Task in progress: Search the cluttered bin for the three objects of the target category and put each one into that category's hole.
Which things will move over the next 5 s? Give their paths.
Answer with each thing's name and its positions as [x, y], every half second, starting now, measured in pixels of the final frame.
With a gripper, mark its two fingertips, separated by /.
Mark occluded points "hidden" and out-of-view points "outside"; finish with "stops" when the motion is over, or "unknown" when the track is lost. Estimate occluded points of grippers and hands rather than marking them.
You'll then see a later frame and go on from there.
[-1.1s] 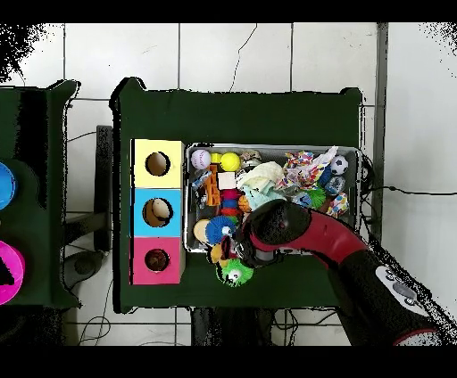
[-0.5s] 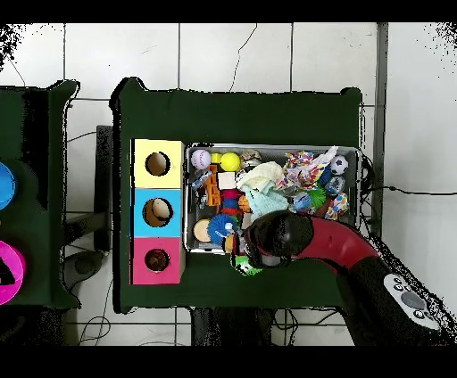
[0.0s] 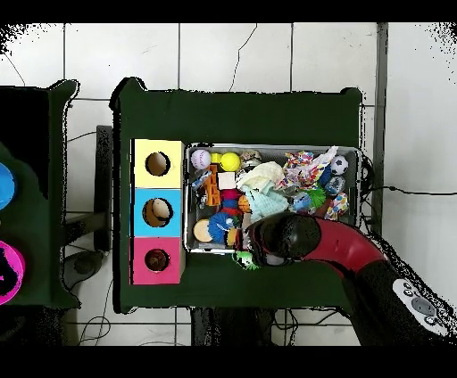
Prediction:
tan plush animal toy: [236, 238] [226, 222] [217, 201] [212, 195] [202, 199] [188, 206] [185, 211] [186, 215] [189, 219] [190, 226] [190, 226]
green spiky ball with eyes: [249, 256] [237, 241] [228, 223] [223, 218] [215, 222] [201, 231] [196, 237] [196, 238] [195, 238] [195, 244] [195, 243]
blue spiky ball with eyes: [224, 228] [221, 224] [216, 217] [214, 216] [214, 215] hidden [209, 213] stops
gripper: [246, 241]/[246, 241] [237, 227]/[237, 227] [227, 203]/[227, 203] [223, 199]/[223, 199] [211, 203]/[211, 203] [195, 211]/[196, 211] [192, 217]/[192, 217] [193, 220]/[193, 220] [196, 223]/[196, 223] [195, 232]/[195, 232] [196, 230]/[196, 230]

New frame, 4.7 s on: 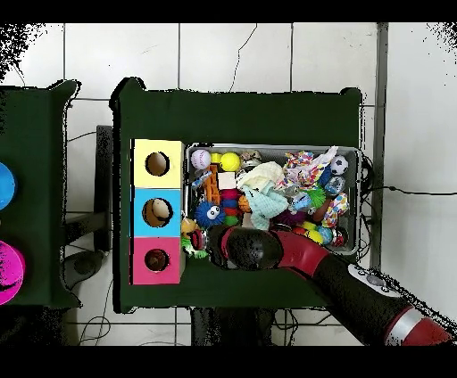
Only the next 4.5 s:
tan plush animal toy: [190, 227] [189, 225] [189, 225] [188, 223] [184, 229] [180, 234] [177, 236] [168, 247] [159, 260] [159, 260]
green spiky ball with eyes: [195, 245] [196, 242] [197, 242] [198, 241] [195, 245] [192, 247] [191, 247] [197, 241] [205, 233] [204, 233]
gripper: [195, 232]/[195, 232] [196, 229]/[196, 229] [196, 229]/[196, 229] [195, 227]/[196, 227] [194, 231]/[194, 231] [189, 235]/[189, 235] [188, 235]/[188, 235] [178, 242]/[189, 236] stops

